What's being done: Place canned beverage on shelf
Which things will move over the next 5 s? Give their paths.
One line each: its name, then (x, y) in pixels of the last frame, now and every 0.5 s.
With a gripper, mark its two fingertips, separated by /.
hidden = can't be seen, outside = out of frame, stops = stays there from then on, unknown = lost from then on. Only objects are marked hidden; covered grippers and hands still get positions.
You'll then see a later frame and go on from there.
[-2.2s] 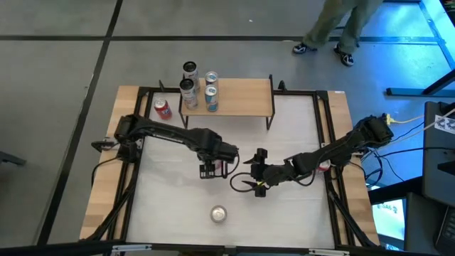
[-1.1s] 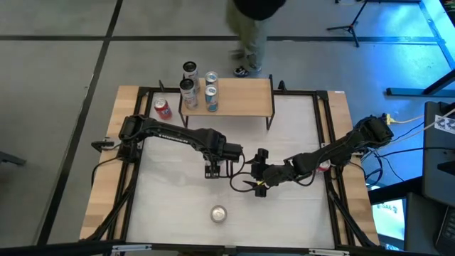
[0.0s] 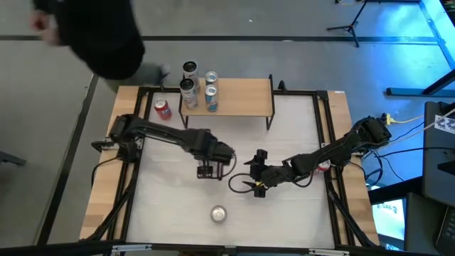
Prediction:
silver can with red band: hidden hidden (215, 163) (215, 163) (215, 160) (216, 156) (218, 148) (225, 121) (231, 95) (233, 85) (232, 86)
robot's left gripper: (207, 147)/(207, 166) (193, 149)/(196, 168) (203, 154)/(205, 172) (207, 150)/(210, 168) (208, 151)/(209, 169) (208, 152)/(209, 170) (206, 159)/(206, 177) stops
robot's right gripper: (242, 181)/(244, 164) (235, 177)/(237, 160) (220, 171)/(222, 155) (216, 169)/(218, 153) (210, 171)/(211, 155) (210, 167)/(212, 155) (216, 150)/(220, 136) (227, 97)/(236, 86) (230, 83)/(238, 75) (228, 84)/(236, 76) (226, 86)/(237, 74)

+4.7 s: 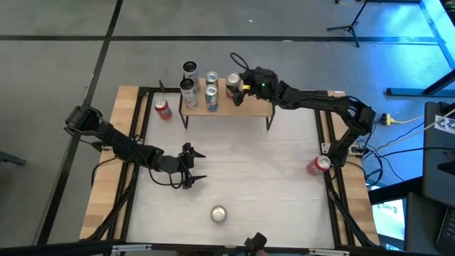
silver can with red band: (218, 214) (218, 214) (218, 214) (218, 214) (218, 214) (218, 214) (220, 213) (226, 209) (226, 207) (227, 205) (228, 203)
robot's left gripper: (206, 158)/(207, 176) (206, 158)/(207, 176) (206, 162)/(206, 180) (205, 173)/(202, 191) (210, 193)/(205, 211) (215, 191)/(211, 210) (215, 200)/(208, 219) (221, 190)/(218, 209) (219, 181)/(219, 200) (223, 197)/(218, 216) (226, 188)/(224, 207)
robot's right gripper: (227, 85)/(236, 75) (225, 85)/(236, 71) (233, 120)/(240, 102) (240, 186)/(239, 166) (231, 196)/(231, 177) (226, 198)/(226, 178) (226, 199)/(227, 179) (227, 198)/(228, 180) (238, 194)/(241, 176) (235, 203)/(236, 185) (235, 203)/(236, 185)

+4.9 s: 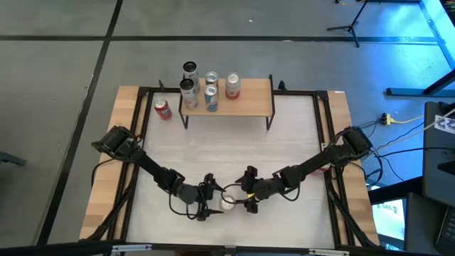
silver can with red band: (227, 203) (228, 201) (228, 198) (229, 198) (229, 198) (230, 196) (231, 192) (232, 188) (233, 158) (232, 114) (234, 101)
robot's left gripper: (226, 189)/(224, 208) (219, 177)/(220, 196) (213, 177)/(213, 196) (215, 178)/(215, 197) (217, 179)/(217, 198) (223, 184)/(222, 203) (224, 183)/(223, 202) (220, 186)/(218, 205) (207, 185)/(203, 205) stops
robot's right gripper: (235, 203)/(235, 185) (235, 204)/(236, 186) (231, 200)/(232, 180) (228, 203)/(227, 184) (227, 204)/(226, 184) (230, 204)/(230, 184) (227, 205)/(227, 185) (227, 199)/(227, 185) (230, 163)/(231, 148) (228, 117)/(231, 104) (229, 103)/(231, 91)

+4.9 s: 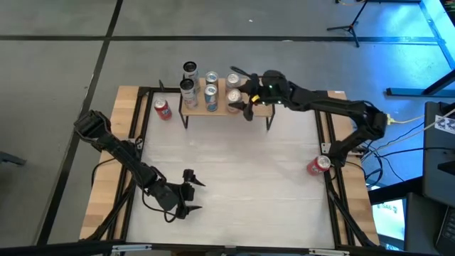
robot's right gripper: (230, 103)/(233, 91) (228, 102)/(231, 91) (227, 101)/(231, 87) (251, 108)/(255, 95) (281, 144)/(287, 132) (295, 150)/(305, 141) (307, 161)/(318, 151) (317, 167)/(328, 158) (316, 169)/(326, 159) (311, 172)/(321, 162) (307, 170)/(320, 162)

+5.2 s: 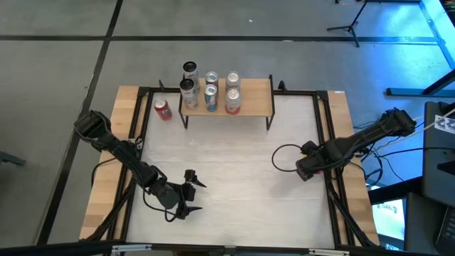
red soda can: (318, 166) hidden (295, 161) (288, 152) (274, 123) (265, 91) (267, 80) (267, 83) (265, 84) stops
robot's left gripper: (207, 187)/(203, 207) (207, 187)/(203, 207) (207, 187)/(204, 207) (207, 187)/(203, 207) (209, 185)/(204, 205) (213, 176)/(208, 195) (215, 167)/(212, 185) (216, 169)/(213, 187) (218, 163)/(216, 181) stops
robot's right gripper: (306, 171)/(319, 161) (305, 174)/(315, 165) (298, 170)/(308, 161) (287, 160)/(295, 149) (276, 131)/(284, 118) (262, 96)/(271, 86) (269, 87)/(279, 78) (266, 86)/(274, 76) (264, 92)/(271, 83) stops

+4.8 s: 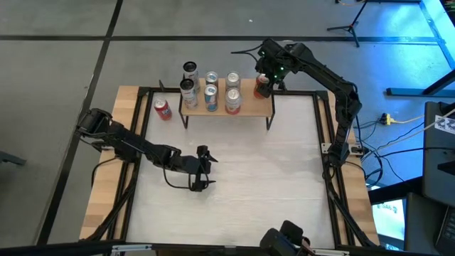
red soda can: (163, 109) (163, 109) (163, 109) (163, 109) (163, 109) (163, 109) (163, 109) (163, 109) (163, 109) (164, 116) (168, 133)
robot's left gripper: (218, 162)/(216, 181) (217, 162)/(215, 181) (195, 150)/(196, 169) (181, 136)/(184, 155) (167, 119)/(179, 132) (154, 109)/(169, 117) (150, 100)/(166, 106) (153, 98)/(168, 105) (156, 103)/(168, 109) (155, 107)/(165, 114) (160, 122)/(168, 130)
robot's right gripper: (261, 92)/(270, 80) (268, 90)/(277, 77) (270, 106)/(276, 90) (263, 132)/(266, 115) (255, 149)/(256, 132) (256, 156)/(255, 138) stops

